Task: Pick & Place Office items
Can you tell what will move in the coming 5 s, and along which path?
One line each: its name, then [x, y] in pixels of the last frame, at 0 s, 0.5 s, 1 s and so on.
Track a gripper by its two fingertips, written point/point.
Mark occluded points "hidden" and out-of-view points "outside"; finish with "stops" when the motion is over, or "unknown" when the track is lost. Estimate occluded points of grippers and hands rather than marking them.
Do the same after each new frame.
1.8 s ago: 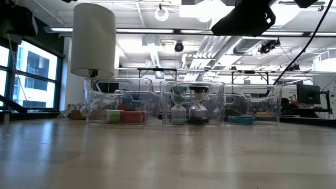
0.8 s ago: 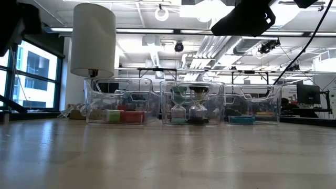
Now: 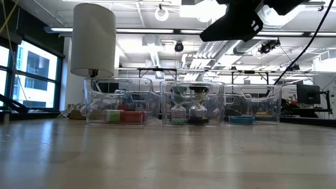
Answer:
robot's right gripper: [215, 2]/[202, 38] [212, 1]/[201, 38] outside/[200, 37] outside/[200, 37] outside/[200, 37] outside/[199, 34] outside/[198, 35] outside/[198, 35] outside/[198, 35] [199, 20]/[195, 50] [196, 17]/[192, 50]

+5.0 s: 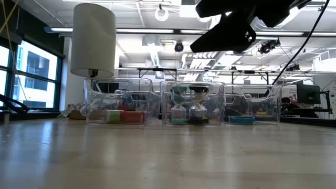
hourglass with dark purple ends: hidden hidden hidden hidden hidden hidden hidden [135, 37] [162, 48] [173, 57] [170, 79]
robot's left gripper: outside outside outside outside outside outside outside [138, 29]/[127, 22] [163, 41]/[158, 38] [172, 50]/[172, 49] [167, 73]/[167, 72]
robot's right gripper: [196, 17]/[192, 50] [196, 15]/[191, 49] [196, 14]/[191, 48] [196, 14]/[191, 48] [196, 14]/[191, 48] [196, 13]/[191, 48] outside/[215, 25] [253, 5]/[245, 12] [246, 12]/[243, 11] [225, 23]/[230, 18] [221, 28]/[228, 19]

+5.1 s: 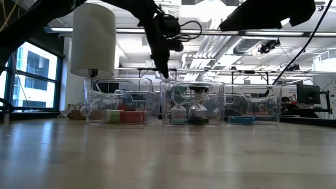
hourglass with dark purple ends: [169, 84] [168, 91] [168, 98] [170, 101] [172, 104] stops
robot's left gripper: [167, 75]/[167, 75] [166, 85]/[166, 84] [166, 92]/[166, 90] [169, 97]/[169, 95] [168, 99]/[169, 98] [170, 100]/[170, 100] [175, 98]/[175, 100] [178, 95]/[178, 97] [180, 77]/[181, 78] [168, 61]/[170, 59] [147, 59]/[146, 52]
robot's right gripper: [221, 28]/[228, 19] [221, 28]/[228, 19] [221, 28]/[228, 20] [220, 29]/[227, 20] [220, 32]/[227, 23] [220, 32]/[227, 23] [221, 33]/[228, 25] [222, 35]/[229, 25] [223, 37]/[230, 27] [221, 35]/[228, 26] [219, 29]/[227, 26]

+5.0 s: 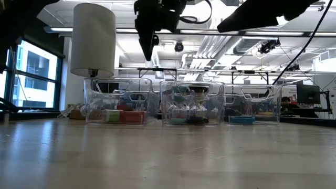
robot's left gripper: [147, 59]/[146, 52] [137, 42]/[137, 30] [104, 24]/[103, 22] [82, 23]/[82, 23] [73, 30]/[73, 30] [68, 22]/[68, 22] [72, 47]/[72, 47] [78, 46]/[78, 46] [79, 49]/[79, 49] [81, 36]/[81, 36] [81, 34]/[81, 34]
robot's right gripper: [219, 29]/[227, 26] [229, 24]/[231, 23] [230, 6]/[230, 6] outside outside [270, 33]/[270, 33] [271, 37]/[271, 37] [272, 46]/[272, 46] [270, 54]/[270, 54] stops

